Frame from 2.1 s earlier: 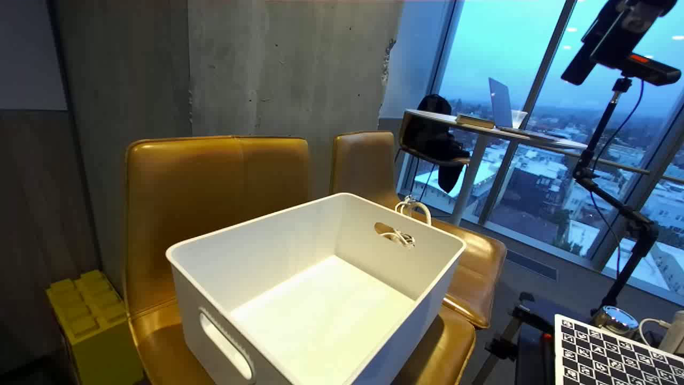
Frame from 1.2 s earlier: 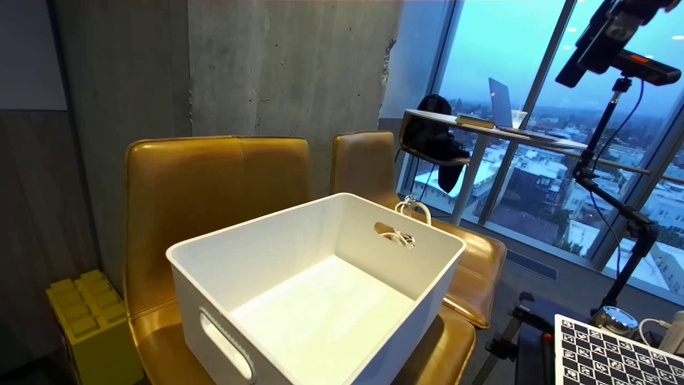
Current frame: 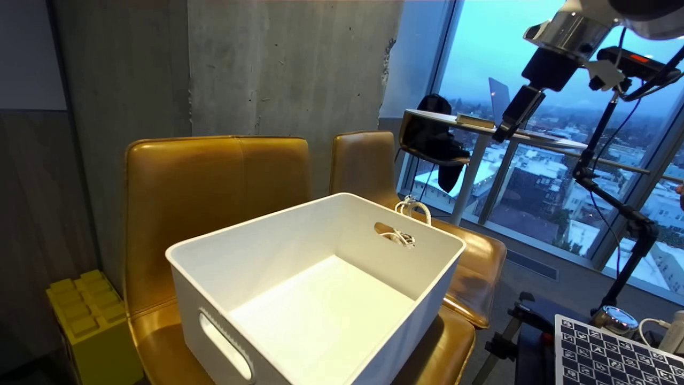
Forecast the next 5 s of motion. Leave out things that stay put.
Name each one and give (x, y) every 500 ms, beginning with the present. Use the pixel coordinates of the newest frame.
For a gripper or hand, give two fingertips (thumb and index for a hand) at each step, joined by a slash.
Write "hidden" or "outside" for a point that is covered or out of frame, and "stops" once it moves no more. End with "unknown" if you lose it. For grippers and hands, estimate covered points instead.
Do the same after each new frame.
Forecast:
thick white braided rope: (415, 220) (415, 220) (415, 220) (415, 220) (415, 220) (415, 220) (415, 220) (411, 223) (407, 219) (396, 188) (378, 148)
human hand: (681, 189)/(682, 202) (668, 198)/(666, 206) (659, 202)/(654, 211) (654, 205)/(646, 212) (648, 207)/(639, 214) (647, 213)/(636, 219) (655, 226)/(644, 232) (658, 220)/(647, 228) (662, 199)/(652, 206) outside outside
gripper: (506, 136)/(497, 141) (484, 162)/(473, 168) (474, 175)/(462, 183) (467, 181)/(455, 190) (452, 189)/(440, 198) (431, 191)/(418, 199) (421, 197)/(408, 205) (414, 220)/(405, 225) (405, 210)/(403, 211) (393, 164)/(393, 164) (379, 111)/(379, 111)

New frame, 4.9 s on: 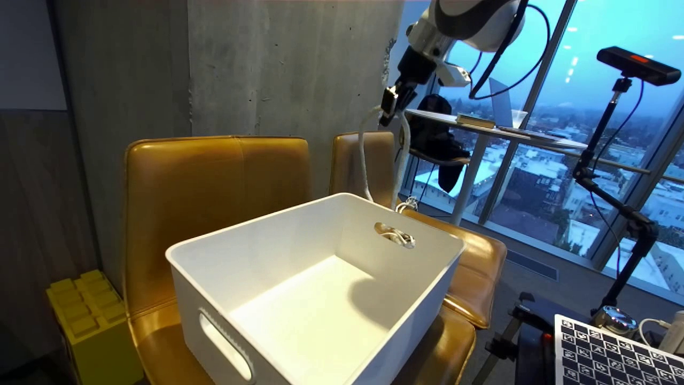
thick white braided rope: (384, 157) (361, 124) (340, 107) (415, 168) (440, 167) (413, 153) (378, 203) (358, 243) (354, 255) stops
gripper: (384, 125)/(383, 125) (360, 74)/(359, 74) (355, 16)/(354, 16) (420, 65)/(419, 65) (446, 95)/(445, 96) (420, 75)/(419, 75) (390, 98)/(387, 98) (402, 101)/(387, 102) (462, 154)/(449, 164) (492, 188)/(484, 201) (479, 214)/(474, 230)

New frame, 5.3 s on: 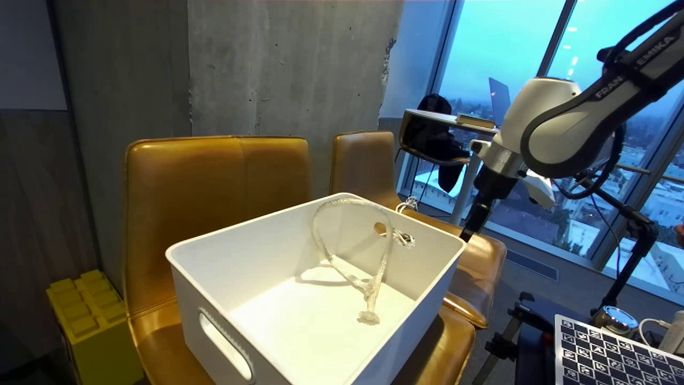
thick rope with taped end: hidden hidden hidden hidden hidden hidden hidden (421, 237) (418, 190) (414, 126) (404, 72)
human hand: (680, 228)/(681, 238) (672, 229)/(670, 238) (674, 236)/(671, 244) (677, 243)/(675, 251) (675, 248)/(673, 256) (672, 246)/(668, 252) outside outside outside outside outside
gripper: (469, 222)/(464, 239) (450, 236)/(446, 254) (433, 244)/(430, 262) (422, 255)/(418, 273) (419, 266)/(416, 285) (419, 269)/(417, 281) (418, 270)/(418, 271) (420, 242)/(420, 242) (423, 161)/(423, 161) (434, 55)/(434, 55) outside

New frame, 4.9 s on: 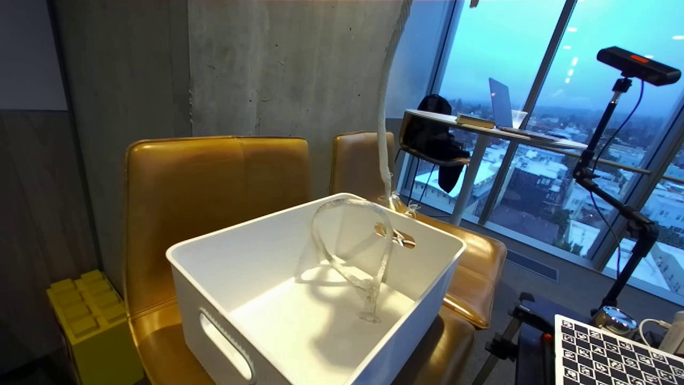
thick white braided rope: (354, 255) (354, 255) (354, 255) (354, 255) (354, 255) (354, 255) (353, 256) (348, 262) (335, 278) stops
thick rope with taped end: (408, 73) (392, 71) (375, 70) (378, 62) (393, 57) (409, 51) (398, 53) (358, 68) (372, 91) (389, 138) (342, 256)
thin white cord: (397, 221) (390, 221) (384, 221) (382, 224) (385, 231) (387, 238) stops
gripper: outside outside outside outside outside outside outside outside outside (418, 47)/(418, 47) (430, 63)/(429, 63)

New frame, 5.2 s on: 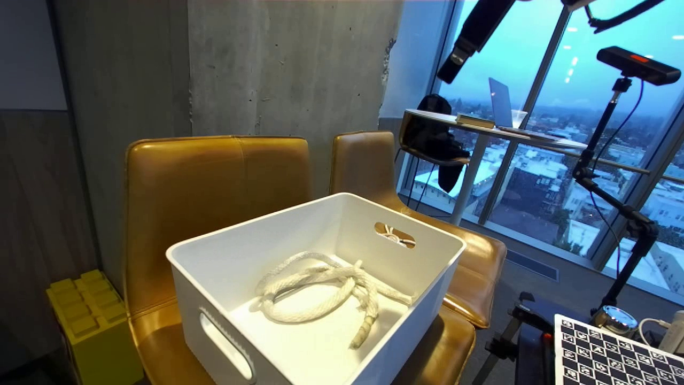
thick white braided rope: (335, 281) (335, 281) (335, 281) (335, 281) (335, 281) (335, 281) (335, 281) (334, 281) (334, 281) (331, 281) (321, 286)
thick rope with taped end: (323, 303) (323, 303) (323, 303) (323, 303) (323, 303) (323, 303) (323, 303) (322, 303) (322, 303) (320, 304) (309, 310)
white plastic bin: (315, 299) (315, 299) (315, 299) (315, 299) (315, 299) (315, 299) (315, 299) (314, 299) (314, 299) (310, 301) (296, 308)
human hand: outside outside outside outside (665, 216)/(653, 224) (669, 223)/(656, 230) (663, 226)/(652, 235) (665, 223)/(654, 233) (668, 221)/(656, 231) (671, 221)/(658, 230) (673, 227)/(663, 236)
gripper: (444, 80)/(444, 82) (479, 135)/(481, 145) (480, 159)/(481, 172) (448, 166)/(447, 178) (414, 185)/(412, 198) (390, 202)/(389, 218) (379, 215)/(379, 233) (373, 225)/(372, 236) (371, 235)/(371, 235) (353, 219)/(352, 228) (353, 212)/(352, 232)

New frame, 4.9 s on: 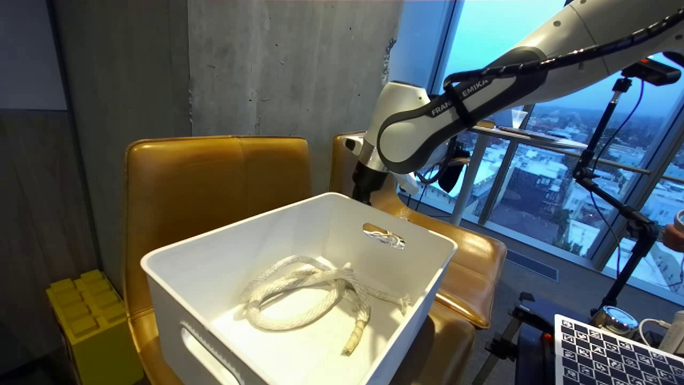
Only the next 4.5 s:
thin white cord: (386, 240) (385, 240) (385, 240) (385, 240) (385, 240) (385, 240) (384, 239) (384, 232) (387, 203) (388, 163)
white plastic bin: (298, 306) (287, 314) stops
human hand: (673, 228)/(664, 236) (670, 226)/(659, 235) (667, 226)/(656, 235) (665, 226)/(654, 236) (663, 228)/(653, 238) (663, 230)/(652, 240) (665, 223)/(655, 233) (672, 200)/(665, 210) outside outside
gripper: (352, 212)/(351, 230) (357, 222)/(356, 242) (364, 218)/(362, 237) (367, 220)/(366, 233) (372, 228)/(371, 242) (364, 227)/(363, 242) (361, 238)/(361, 242) (361, 218)/(361, 218) (376, 141)/(375, 141) (404, 50)/(404, 51)

